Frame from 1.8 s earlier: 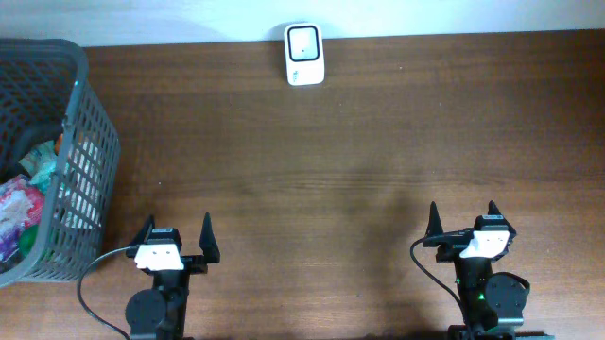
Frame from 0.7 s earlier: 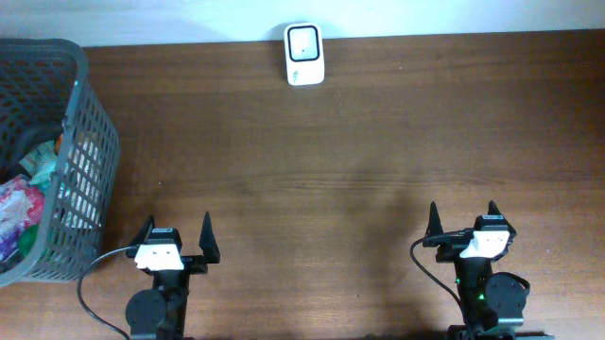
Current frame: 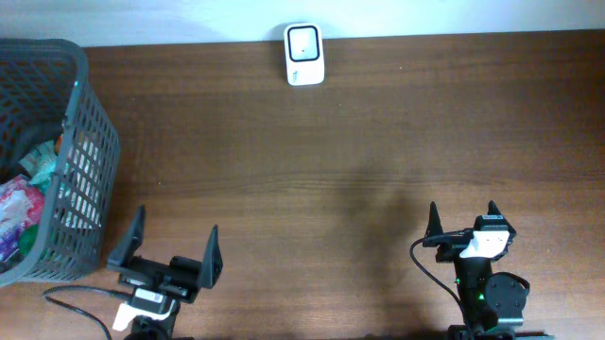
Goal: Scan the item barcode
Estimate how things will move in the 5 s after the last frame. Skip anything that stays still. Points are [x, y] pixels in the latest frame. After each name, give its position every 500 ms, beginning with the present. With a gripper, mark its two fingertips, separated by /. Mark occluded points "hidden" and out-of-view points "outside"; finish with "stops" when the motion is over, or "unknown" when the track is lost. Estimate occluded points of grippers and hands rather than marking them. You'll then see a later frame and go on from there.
red and purple soft pack: [13, 213] [13, 213] [13, 213] [13, 213] [37, 208] [157, 180] [276, 153] [328, 141] [336, 140] [343, 138] [344, 138]
left gripper: [143, 206]/[216, 225] outside outside outside [40, 195]/[63, 188] [157, 169]/[178, 165] [275, 143]/[294, 142] [297, 108]/[313, 115] [255, 66]/[267, 86] [214, 25]/[221, 57] [153, 61]/[162, 83]

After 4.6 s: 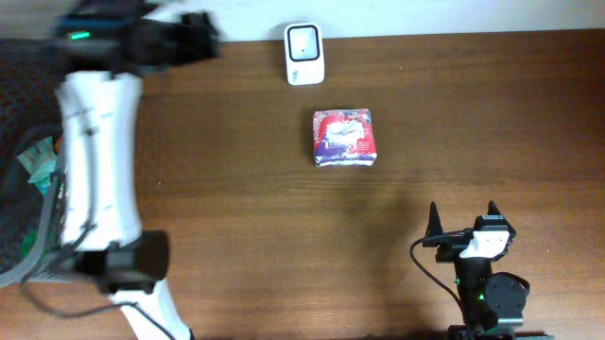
red and purple soft pack: [344, 138] [344, 138] [344, 138] [344, 138] [344, 138] [344, 138] [344, 138] [344, 138] [361, 136] [366, 134] [366, 134]
teal wipes packet: [40, 161] hidden hidden [3, 156] [105, 88] [226, 85] [292, 156] [291, 151] [270, 139] [270, 130] [277, 133]
small orange tissue pack: [64, 144] hidden hidden [18, 148] [123, 99] [244, 103] [310, 166] [308, 159] [321, 152] [325, 148] [325, 147]
small teal tissue pack: [49, 187] hidden hidden [41, 207] stops
left gripper: [206, 17]/[212, 51] [140, 72]/[150, 91] [74, 127]/[88, 131] [14, 148]/[28, 156] [109, 91]/[116, 110] [237, 88]/[236, 110] [311, 136]/[301, 160] [318, 142]/[307, 163] [333, 138]/[326, 159] [267, 128]/[282, 133] [256, 110]/[281, 107]

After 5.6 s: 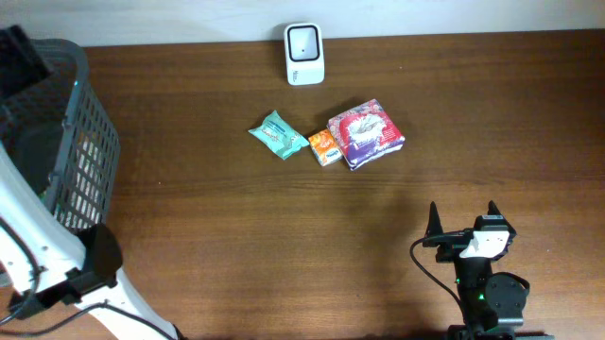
teal wipes packet: [279, 134] [279, 134] [279, 134] [279, 134] [279, 134] [280, 134] [286, 135] [296, 137] stops
white tube with gold cap: [83, 184] [83, 184] [72, 187] [45, 150] [53, 77] [187, 123] [250, 145] [267, 152] stops
left gripper: [19, 32]/[43, 74] [23, 146]/[42, 159] [34, 180]/[53, 177] [25, 142]/[40, 134] [31, 70]/[47, 56] [175, 125]/[194, 121] [191, 116]/[210, 130] [122, 65]/[139, 102] [29, 139]/[45, 163] [20, 189]/[41, 184] [20, 187]/[36, 187]

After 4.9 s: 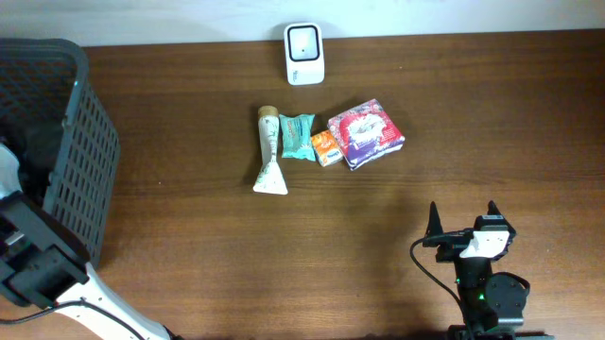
jar with green lid: hidden hidden [37, 249] [37, 249] [37, 249] hidden [30, 246] [15, 223] [74, 110] [177, 95] [219, 139]
left gripper: [25, 196]/[43, 191] [0, 151]/[8, 174] [142, 62]/[153, 89] [211, 106]/[215, 135] [170, 114]/[182, 145] [36, 131]/[66, 148] [9, 242]/[38, 221] [3, 230]/[20, 203] [66, 104]/[73, 116] [166, 85]/[186, 102] [201, 113]/[233, 113]

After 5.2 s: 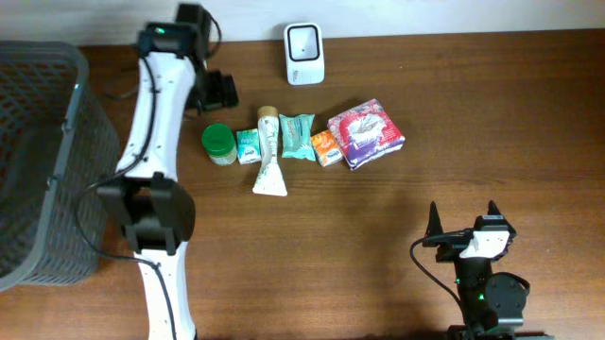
red and purple soft pack: [366, 134] [366, 134] [366, 134] [366, 134] [366, 134] [363, 135] [361, 141] [367, 168] [370, 178] [367, 168] [374, 159]
small orange tissue pack: [326, 147] [326, 147] [326, 147] [326, 147] [326, 147] [325, 151] [324, 155] [321, 163] stops
left gripper: [199, 104]/[233, 102] [127, 69]/[147, 107] [71, 92]/[98, 130] stops
right gripper: [433, 202]/[492, 200] [433, 202]/[492, 200] [434, 217]/[493, 193] [420, 202]/[447, 168] [397, 161]/[370, 132] [381, 157]/[367, 141] [368, 158]/[364, 150] [362, 176]/[359, 166] [358, 189]/[359, 171] [351, 181]/[353, 163] [379, 167]/[363, 144]

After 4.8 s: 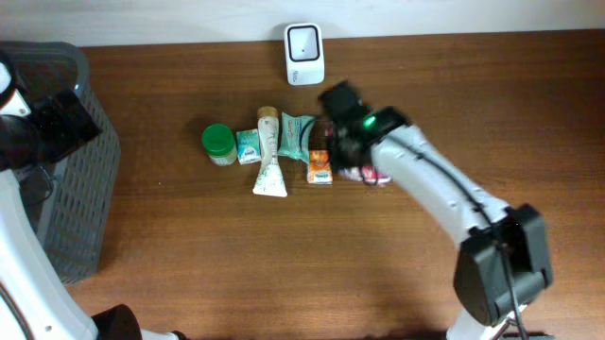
red and purple soft pack: [360, 156] [394, 163] [368, 122] [342, 80] [316, 47] [329, 57] [342, 66] [381, 107] [417, 149] [391, 124] [366, 99]
right gripper: [338, 164]/[335, 144] [439, 170]/[406, 144] [402, 127]/[380, 106] [366, 84]/[353, 68] [331, 51]/[326, 40] [343, 60]/[339, 49] [355, 70]/[352, 59] [379, 106]/[383, 95] [400, 143]/[411, 134] [388, 124]/[394, 114] [375, 104]/[377, 95]

